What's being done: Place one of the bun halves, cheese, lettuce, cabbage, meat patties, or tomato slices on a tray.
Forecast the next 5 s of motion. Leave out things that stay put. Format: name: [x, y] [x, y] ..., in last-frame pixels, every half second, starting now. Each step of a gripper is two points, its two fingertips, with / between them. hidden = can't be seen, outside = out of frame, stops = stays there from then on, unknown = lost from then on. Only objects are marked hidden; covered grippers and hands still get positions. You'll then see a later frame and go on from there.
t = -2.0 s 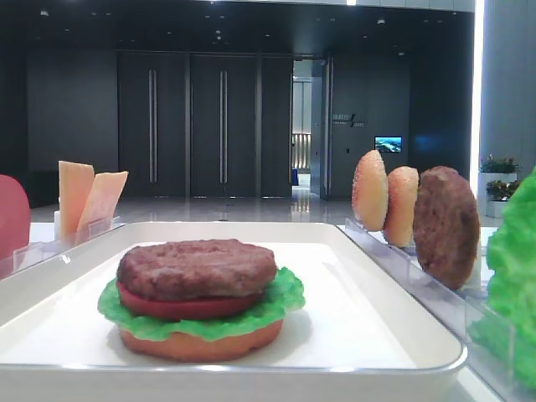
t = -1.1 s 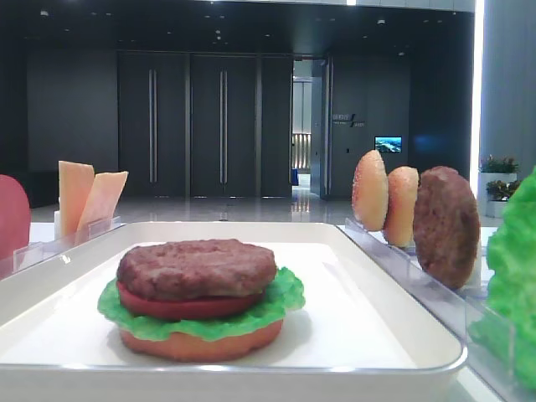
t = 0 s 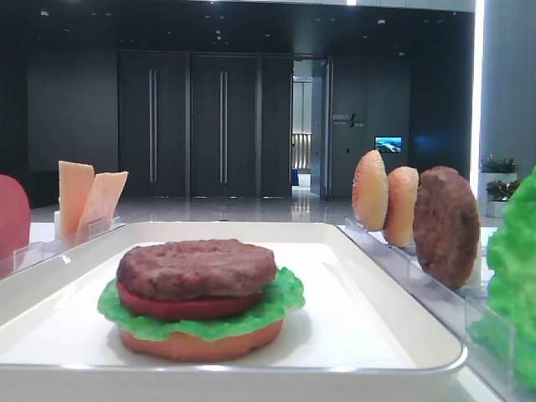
robot's left gripper: outside outside outside/[3, 98] outside/[35, 143] [29, 147]/[79, 143] [88, 138]/[137, 134] [94, 146]/[143, 145] [94, 177]/[143, 177] [89, 193]/[138, 195] [93, 198]/[127, 200] [107, 199]/[110, 199]

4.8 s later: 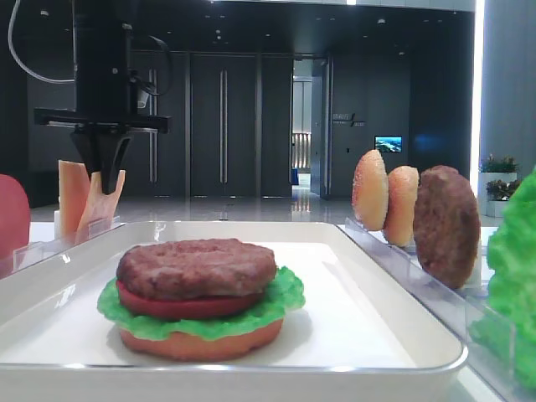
orange cheese slice: [99, 207] [103, 203] [164, 160] [242, 101] [246, 82] [240, 79] [223, 134] [199, 173] [183, 195] [187, 200] [190, 203]
robot's left gripper: [107, 199]/[110, 199] [115, 197]/[117, 197] [163, 155]/[165, 154] [245, 84]/[247, 82] [252, 71]/[255, 68] [246, 61]/[248, 57] [237, 119]/[240, 115] [219, 145]/[222, 141] [197, 189]/[200, 185] [210, 173]/[212, 169] [214, 186]/[216, 183]

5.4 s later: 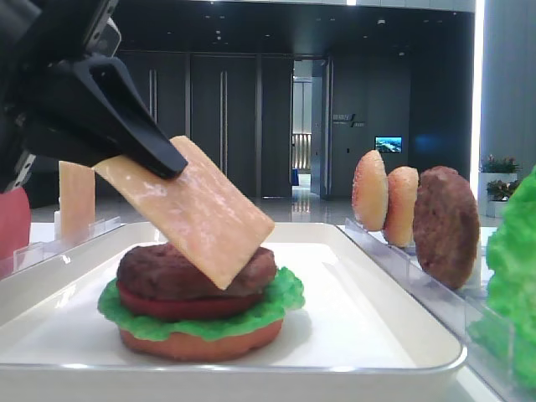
orange cheese slice: [185, 209] [172, 220] [162, 226] [159, 240] [162, 247] stops
robot's left gripper: [204, 199]/[207, 195] [187, 220]/[190, 217] [175, 233]/[178, 230] [145, 261]/[186, 223] [125, 263]/[194, 209] [159, 119]/[213, 62] [83, 78]/[132, 33] outside outside outside outside

